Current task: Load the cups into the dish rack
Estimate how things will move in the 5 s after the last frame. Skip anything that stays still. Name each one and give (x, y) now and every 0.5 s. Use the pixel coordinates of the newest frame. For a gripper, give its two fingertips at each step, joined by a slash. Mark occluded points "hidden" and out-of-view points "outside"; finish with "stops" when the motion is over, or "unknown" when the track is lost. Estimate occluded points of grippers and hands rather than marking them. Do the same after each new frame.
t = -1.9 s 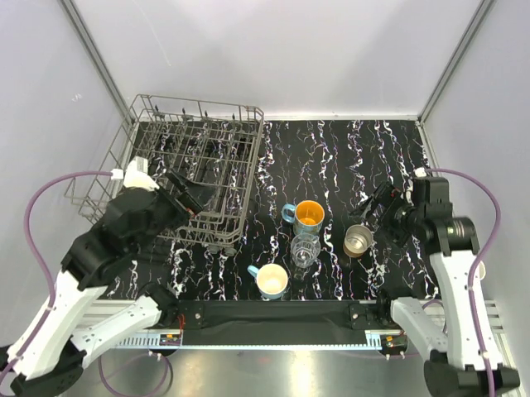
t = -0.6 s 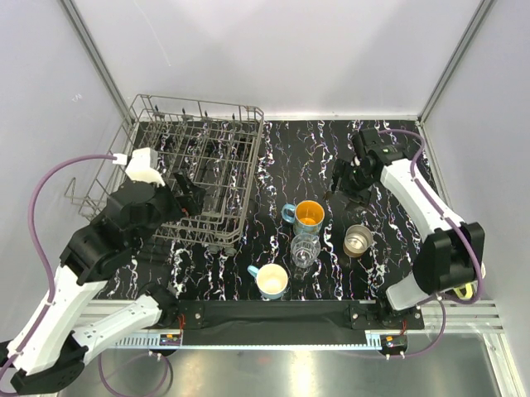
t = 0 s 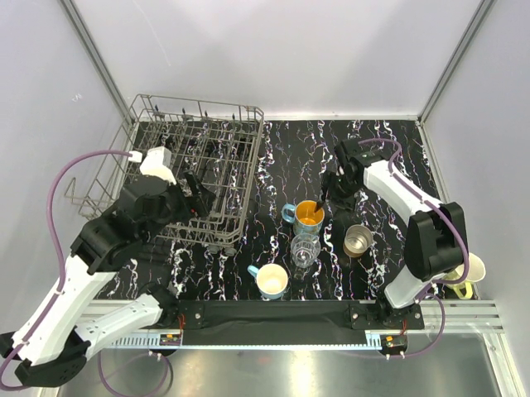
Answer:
blue butterfly mug with orange interior: (306, 218) (306, 217) (304, 210) (304, 192) (305, 185) (310, 200) (312, 209) stops
robot's left gripper: (186, 199)/(214, 195) (188, 200)/(214, 196) (184, 195)/(208, 188) (205, 190)/(226, 180) (246, 194)/(264, 180) (270, 216)/(284, 197) (291, 225)/(299, 202) (301, 231)/(304, 208) (315, 225)/(316, 208) (315, 226)/(316, 214) (317, 225)/(317, 219)
robot's right gripper: (317, 212)/(334, 218) (313, 217)/(326, 222) (314, 217)/(319, 219) (316, 199)/(320, 200) (319, 189)/(322, 190) (326, 203)/(327, 202) (322, 202)/(324, 200) (323, 198)/(324, 195) (322, 194)/(323, 192) stops

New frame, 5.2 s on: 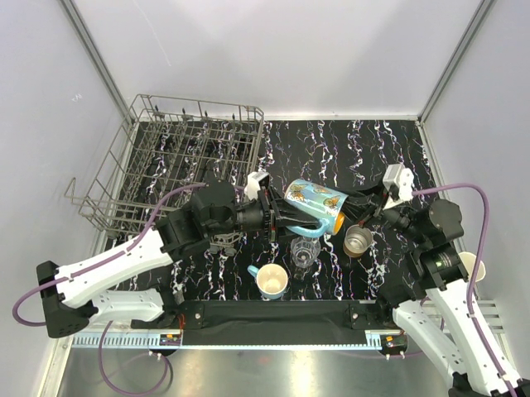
blue butterfly mug with orange interior: (314, 206) (308, 195) (280, 182) (247, 152) (231, 140) (230, 132) (229, 135) (228, 139) (226, 142) (224, 147) (223, 149)
robot's left gripper: (316, 225)/(317, 219) (310, 218)/(311, 214) (279, 208)/(282, 206) (238, 171)/(243, 170) (229, 148)/(234, 147) (227, 139)/(231, 139) (224, 142)/(229, 142) (223, 149)/(228, 148) (222, 153)/(226, 153) (220, 158)/(230, 156) (217, 153)/(234, 149)
robot's right gripper: (327, 195)/(329, 191) (324, 210)/(335, 190) (341, 211)/(358, 199) (365, 228)/(385, 225) (379, 213)/(405, 214) (392, 209)/(423, 213) (393, 212)/(423, 216) (391, 211)/(421, 215) stops

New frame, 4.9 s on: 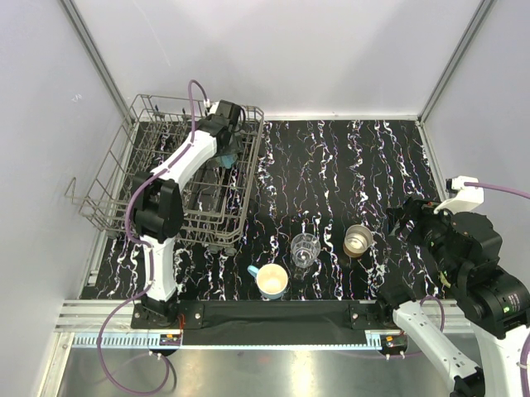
robot's left gripper: (218, 155)/(234, 151) (210, 143)/(231, 135) (186, 149)/(213, 134) (180, 171)/(208, 160) (198, 194)/(223, 188) (213, 208)/(236, 207) (204, 220)/(228, 228) (205, 224)/(229, 234) (204, 224)/(228, 234) (202, 222)/(227, 232) (199, 223)/(225, 234)
robot's right gripper: (389, 209)/(419, 213) (383, 209)/(413, 212) (362, 209)/(393, 214) (368, 213)/(400, 224) (415, 213)/(441, 234) (439, 224)/(464, 243) (438, 234)/(468, 241) (436, 259)/(465, 261) (436, 264)/(458, 265) (442, 266)/(456, 267) (445, 268)/(445, 268)

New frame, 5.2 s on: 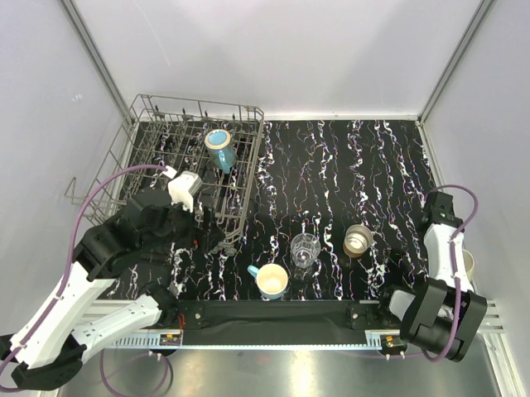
yellow mug: (455, 267) (449, 201) (408, 163) (342, 160) (316, 150) (304, 152) (304, 155) (299, 154) (261, 154) (209, 134) (190, 139)
robot's left gripper: (199, 224)/(225, 234) (208, 220)/(234, 227) (223, 215)/(243, 213) (240, 216)/(257, 211) (301, 205)/(315, 193) (304, 195)/(314, 180) (312, 177)/(320, 164) (322, 176)/(323, 174) (278, 184)/(280, 182) (218, 147)/(222, 145) (188, 156)/(192, 155)
robot's right gripper: (443, 266)/(443, 266) (441, 177)/(441, 177) (399, 148)/(399, 148) (349, 150)/(349, 150) (322, 135)/(322, 135) (319, 143)/(319, 143) (320, 146)/(320, 146) (319, 144)/(319, 144) (316, 152)/(319, 169) (329, 171)/(347, 184) (354, 174)/(382, 178)

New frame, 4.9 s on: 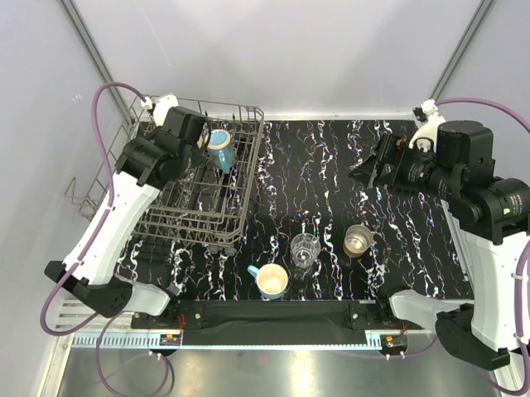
yellow mug: (190, 139) hidden hidden (185, 170) (185, 179) stops
robot's left gripper: (189, 156)/(192, 155) (185, 165)/(189, 163) (193, 177)/(196, 175) (193, 184)/(196, 182) (193, 192)/(201, 186) (190, 191)/(210, 175) (189, 170)/(211, 149) (172, 180)/(198, 164) (173, 209)/(194, 193) (180, 215)/(199, 198) (179, 217)/(198, 201)
robot's right gripper: (352, 174)/(379, 179) (361, 174)/(392, 176) (363, 178)/(396, 178) (361, 177)/(393, 178) (360, 179)/(392, 179) (359, 180)/(391, 181) (354, 188)/(386, 192) (317, 222)/(345, 224) (283, 268)/(302, 262) (281, 281)/(290, 278) (281, 281)/(290, 278)

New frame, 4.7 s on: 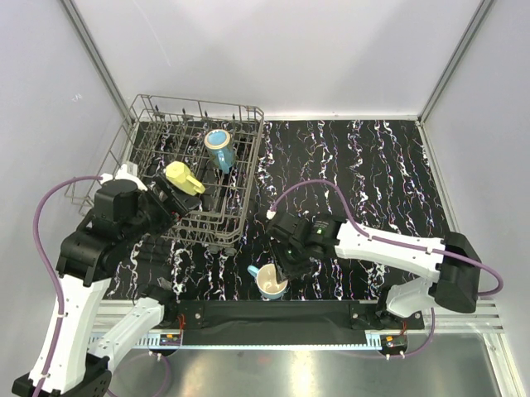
light blue mug with cream interior: (271, 281) (271, 281) (275, 271) (301, 235) (328, 219) (333, 218) (333, 216) (340, 213) (297, 173) (229, 134) hidden
robot's left gripper: (179, 217)/(199, 200) (182, 218)/(199, 203) (193, 219)/(210, 204) (229, 207)/(242, 191) (280, 236)/(290, 215) (322, 240)/(330, 212) (331, 235)/(334, 225) (338, 232)/(339, 230) (320, 215)/(322, 213) (231, 155)/(234, 153) (173, 152)/(175, 151)
robot's right gripper: (279, 281)/(289, 277) (283, 283)/(291, 281) (291, 276)/(292, 275) (317, 227)/(318, 226) (347, 210)/(348, 208) (343, 209)/(344, 207) (345, 201)/(346, 200) (354, 202)/(355, 200) (358, 209)/(380, 190) (380, 217)/(392, 211) (341, 242)/(356, 238)

